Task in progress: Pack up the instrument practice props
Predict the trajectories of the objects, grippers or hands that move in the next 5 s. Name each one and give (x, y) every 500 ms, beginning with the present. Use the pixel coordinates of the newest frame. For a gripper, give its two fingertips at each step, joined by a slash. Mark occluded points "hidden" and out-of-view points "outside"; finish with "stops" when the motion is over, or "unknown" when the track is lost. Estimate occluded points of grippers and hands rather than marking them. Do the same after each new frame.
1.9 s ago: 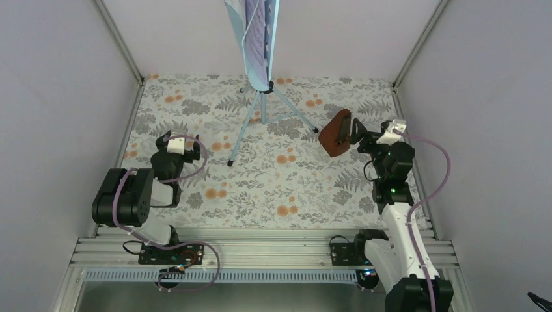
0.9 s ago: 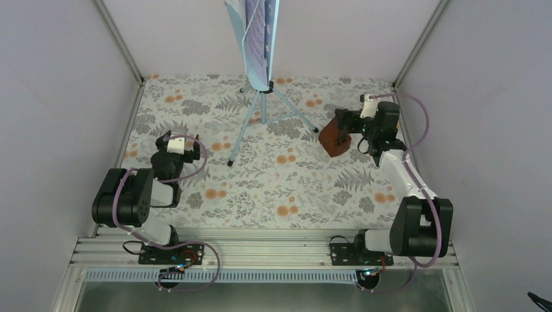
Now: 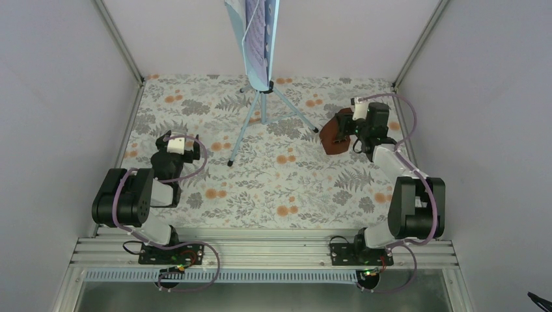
brown wooden metronome: (336, 133) (326, 148) (292, 164) (275, 171) (275, 171) (275, 171) (265, 172) stops
robot's left gripper: (171, 131)/(198, 135) (171, 131)/(198, 135) (171, 131)/(198, 135) (170, 131)/(197, 135) (161, 106)/(189, 105) (163, 110)/(194, 111) (166, 119)/(197, 123) (183, 118)/(211, 126) (189, 93)/(217, 101) stops
robot's right gripper: (336, 115)/(348, 114) (327, 130)/(340, 130) (289, 147)/(302, 145) (266, 151)/(288, 148) (297, 116)/(323, 116) (293, 163)/(306, 166) (276, 186)/(280, 185) (269, 189)/(281, 181) (268, 180)/(282, 161) (260, 170)/(274, 148) (258, 164)/(273, 144)

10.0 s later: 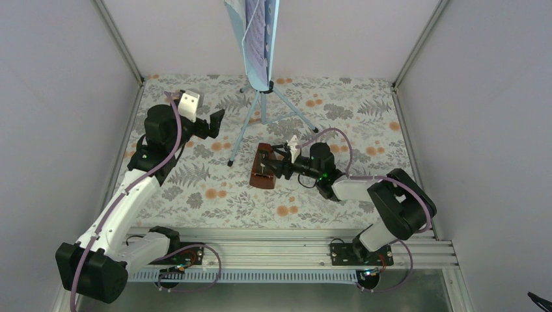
robot's left gripper: (196, 99)/(224, 111) (197, 99)/(224, 111) (197, 100)/(224, 111) (198, 100)/(225, 112) (198, 100)/(225, 112) (198, 100)/(225, 112) (204, 104)/(232, 115) (242, 153)/(264, 168) (246, 151)/(268, 165) (249, 145)/(267, 156) (252, 146)/(264, 153)
robot's right gripper: (263, 160)/(273, 147) (266, 158)/(275, 148) (265, 155)/(273, 146) (262, 154)/(272, 144) (261, 152)/(273, 142) (261, 152)/(276, 139) (284, 148)/(304, 130) (313, 131)/(336, 128) (307, 136)/(327, 135) stops

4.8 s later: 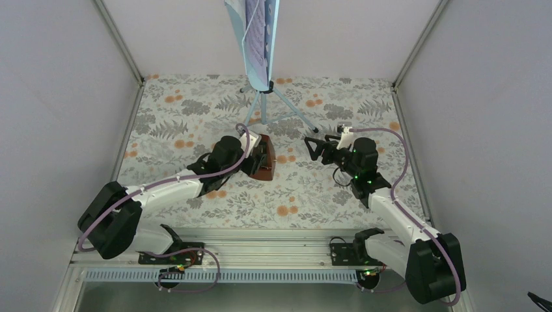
clear plastic metronome cover: (162, 150) (162, 150) (162, 150) (162, 150) (162, 150) (162, 150) (162, 150) (162, 150) (178, 154) (199, 160) (203, 158)
robot's left gripper: (251, 145)/(265, 154) (253, 146)/(263, 153) (225, 135)/(250, 145) (155, 149)/(175, 140) (148, 157)/(159, 149) (151, 155)/(160, 150) (150, 156)/(157, 151) (153, 152)/(154, 151) (168, 150)/(168, 150) (199, 161)/(200, 161) (203, 158)/(203, 157)
robot's right gripper: (306, 139)/(325, 136) (306, 139)/(325, 137) (304, 141)/(323, 137) (302, 137)/(320, 136) (299, 139)/(316, 137) (298, 141)/(315, 137) (298, 142)/(314, 139) (297, 142)/(313, 139) (295, 144)/(309, 138) (266, 173)/(280, 146) (226, 191)/(241, 160)

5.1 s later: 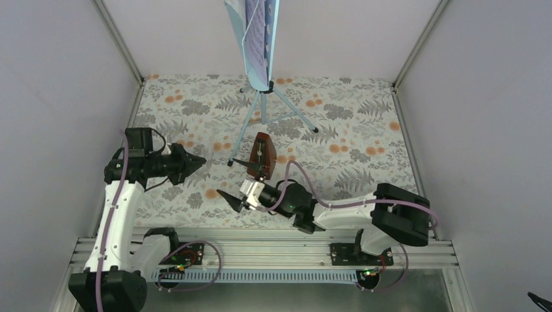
brown wooden metronome: (262, 157) (262, 157) (262, 157) (262, 157) (262, 157) (262, 157) (262, 157) (262, 157) (262, 158) (260, 163) (260, 168)
clear plastic metronome cover: (204, 159) (208, 170) (209, 169) (209, 169) (221, 172) (245, 182) (285, 160) (300, 149) (303, 147) stops
robot's left gripper: (204, 161)/(205, 160) (207, 174)/(207, 173) (206, 174)/(206, 173) (205, 174)/(206, 173) (196, 171)/(211, 150) (203, 156)/(219, 149) (237, 133)/(254, 140) (254, 127)/(276, 134) (257, 133)/(274, 138) (254, 142)/(269, 143) (247, 152)/(276, 155)
robot's right gripper: (218, 189)/(233, 160) (198, 193)/(209, 169) (199, 182)/(209, 166) (200, 178)/(208, 166) (210, 182)/(218, 169) (236, 193)/(244, 178) (277, 165)/(288, 158) (295, 151)/(307, 147) (297, 151)/(309, 147) (302, 149)/(315, 145) (302, 150)/(315, 145)

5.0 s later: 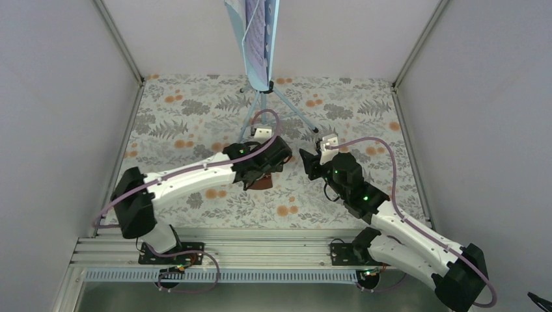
clear plastic metronome cover: (305, 147) (305, 147) (305, 147) (303, 148) (302, 149) (297, 157) (298, 163) (310, 176) (315, 192) (308, 202) (298, 200)
robot's left gripper: (248, 152)/(277, 155) (230, 167)/(255, 168) (237, 177)/(256, 181) (245, 179)/(257, 183) (253, 180)/(267, 187) (218, 120)/(240, 125) (206, 108)/(231, 115) (214, 110)/(238, 121) stops
robot's right gripper: (301, 150)/(314, 145) (303, 149)/(316, 145) (301, 150)/(314, 146) (299, 151)/(312, 148) (298, 152)/(311, 148) (284, 164)/(297, 157) (293, 163)/(308, 159) (309, 166)/(331, 175) (308, 192)/(324, 210) (305, 193)/(321, 212) (295, 176)/(315, 187)

